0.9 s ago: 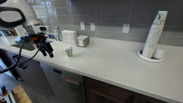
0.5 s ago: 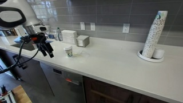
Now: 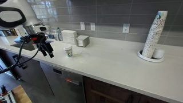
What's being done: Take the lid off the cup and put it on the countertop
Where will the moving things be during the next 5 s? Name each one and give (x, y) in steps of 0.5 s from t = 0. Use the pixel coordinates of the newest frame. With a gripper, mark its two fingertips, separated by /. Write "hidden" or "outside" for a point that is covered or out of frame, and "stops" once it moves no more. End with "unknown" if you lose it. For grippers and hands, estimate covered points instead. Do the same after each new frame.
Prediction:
gripper: (53, 57)/(46, 56) (53, 57)/(46, 56) (53, 49)/(46, 49) (60, 44)/(53, 43) (67, 43)/(60, 43) (69, 45)/(63, 44) (70, 45)/(63, 45) (70, 46)/(64, 46) (71, 47)/(64, 46) stops

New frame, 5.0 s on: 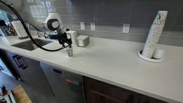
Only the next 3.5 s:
white plastic cup lid: (68, 47) (68, 47) (68, 45) (74, 43) (80, 48) (84, 54) (86, 58) (86, 58)
gripper: (71, 48)/(65, 48) (71, 47)/(65, 47) (71, 45)/(66, 45) (77, 43)/(72, 43) (84, 48)/(79, 46) (88, 55)/(83, 53) (89, 59)/(85, 57) (87, 53)/(82, 50)

